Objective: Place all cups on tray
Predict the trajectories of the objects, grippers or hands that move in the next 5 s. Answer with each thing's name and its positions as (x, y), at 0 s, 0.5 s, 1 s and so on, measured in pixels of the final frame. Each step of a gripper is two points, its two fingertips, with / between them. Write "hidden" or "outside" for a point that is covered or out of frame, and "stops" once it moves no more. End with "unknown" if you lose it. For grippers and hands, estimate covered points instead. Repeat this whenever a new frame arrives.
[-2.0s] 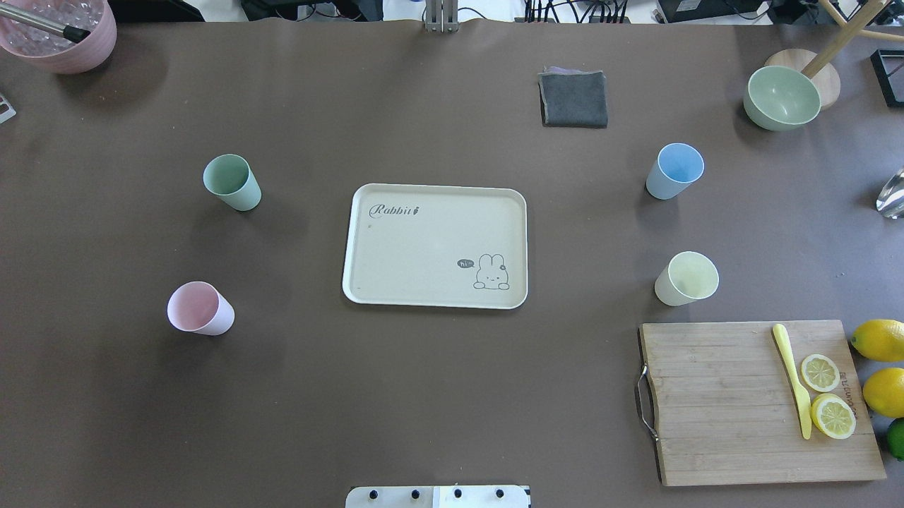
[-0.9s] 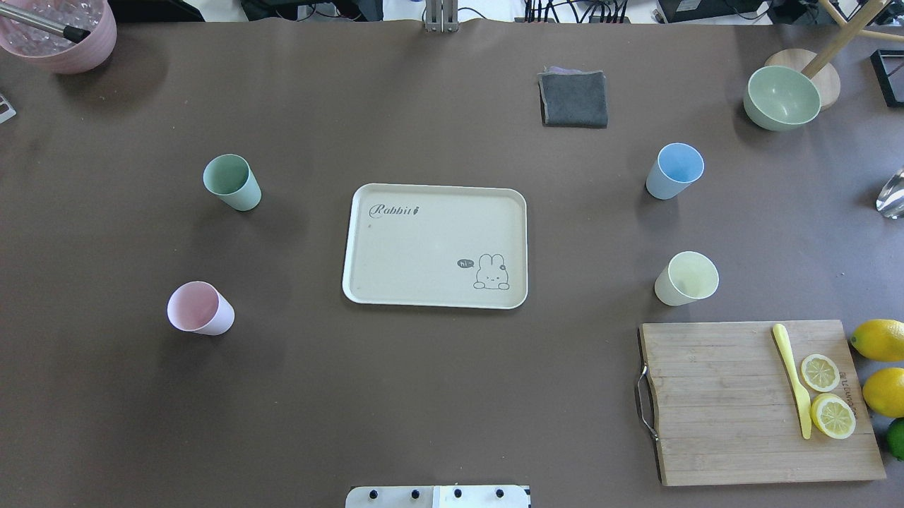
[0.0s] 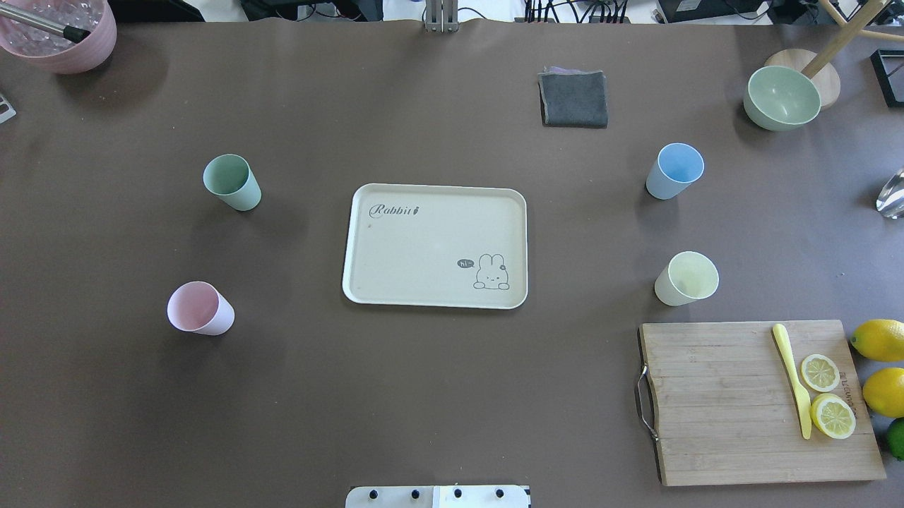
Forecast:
pink cup: (201, 308) (201, 308) (201, 308) (201, 308) (201, 308) (201, 308) (201, 308) (201, 308) (201, 308) (261, 289) (336, 259)
pale yellow cup: (686, 278) (686, 278) (686, 278) (686, 278) (686, 278) (686, 278) (685, 275) (678, 265) (630, 238) (554, 248) (506, 258)
robot's left gripper: outside outside (17, 224)/(74, 226) (136, 264)/(191, 261) (148, 279)/(202, 277) (149, 281)/(202, 278) (150, 284)/(203, 281) (155, 298)/(206, 296) (161, 309)/(203, 308) (241, 294)/(242, 294) (326, 257)/(327, 257)
robot's right gripper: outside outside outside (846, 214)/(893, 200) (778, 232)/(824, 224) (712, 253)/(757, 248) (695, 266)/(729, 262) (698, 266)/(700, 266) (657, 234)/(658, 234) (568, 254)/(570, 254) (523, 270)/(525, 270)

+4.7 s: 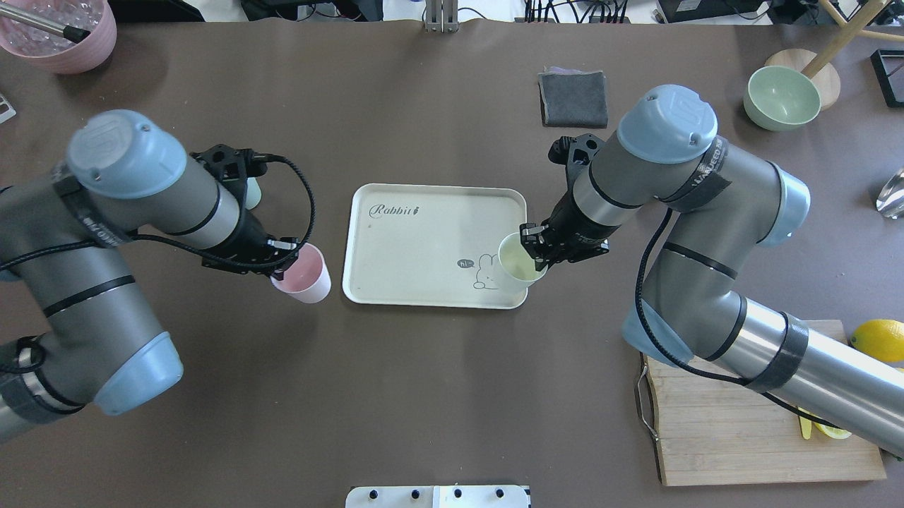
pink cup: (301, 272) (363, 249) (374, 246) stops
pale yellow cup: (520, 258) (496, 257) stops
blue cup: hidden (675, 171) (675, 171) (675, 171) (675, 171) (673, 170) (671, 169) (566, 177) (500, 198) (485, 213) (481, 214)
green cup: (233, 182) hidden hidden hidden (233, 182) (233, 182) (233, 182) (233, 182) (233, 182) (239, 180) (285, 170)
robot's left gripper: (279, 278)/(281, 278) (345, 250)/(347, 250) (362, 249)/(364, 249) (341, 238)/(371, 234) (259, 186)/(316, 185) (215, 158)/(271, 160) (203, 157)/(258, 162) (173, 166)/(225, 175) (175, 175)/(218, 182) (210, 180)/(219, 181) (253, 174)/(254, 174)
robot's right gripper: (541, 266)/(542, 266) (516, 264)/(518, 264) (503, 251)/(535, 254) (588, 170)/(641, 180) (687, 147)/(737, 150) (688, 164)/(730, 166) (674, 170)/(693, 171) (582, 168)/(583, 168) (522, 200)/(523, 200) (513, 213)/(516, 213) (530, 165)/(572, 175)

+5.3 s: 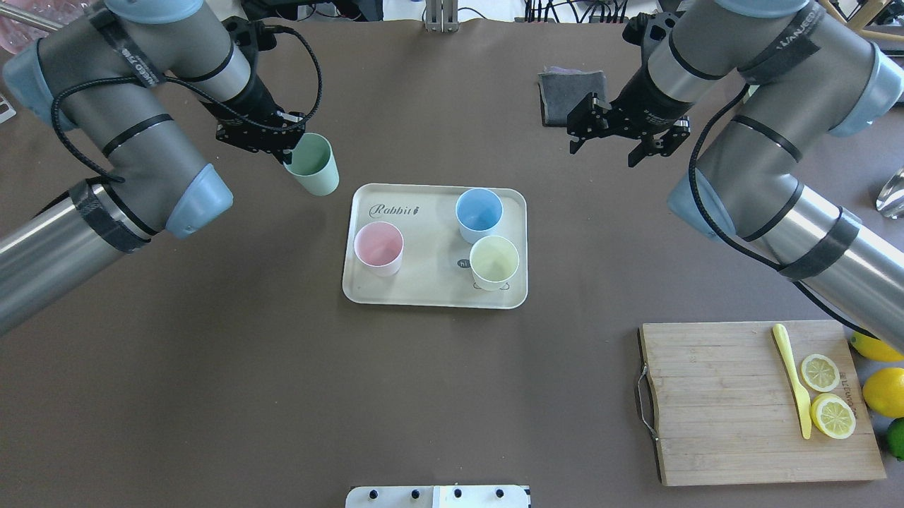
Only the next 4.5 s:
green cup: (311, 164) (376, 181) (390, 192) stops
robot's left gripper: (288, 165)/(290, 165) (358, 181)/(359, 181) (372, 191)/(379, 190) (307, 169)/(358, 164) (126, 147)/(182, 157) outside/(18, 164) outside outside stops
robot's right gripper: (571, 153)/(625, 164) (612, 160)/(666, 167) (618, 162)/(672, 169) (639, 153)/(694, 159) (758, 168)/(813, 163) (894, 184)/outside outside outside stops

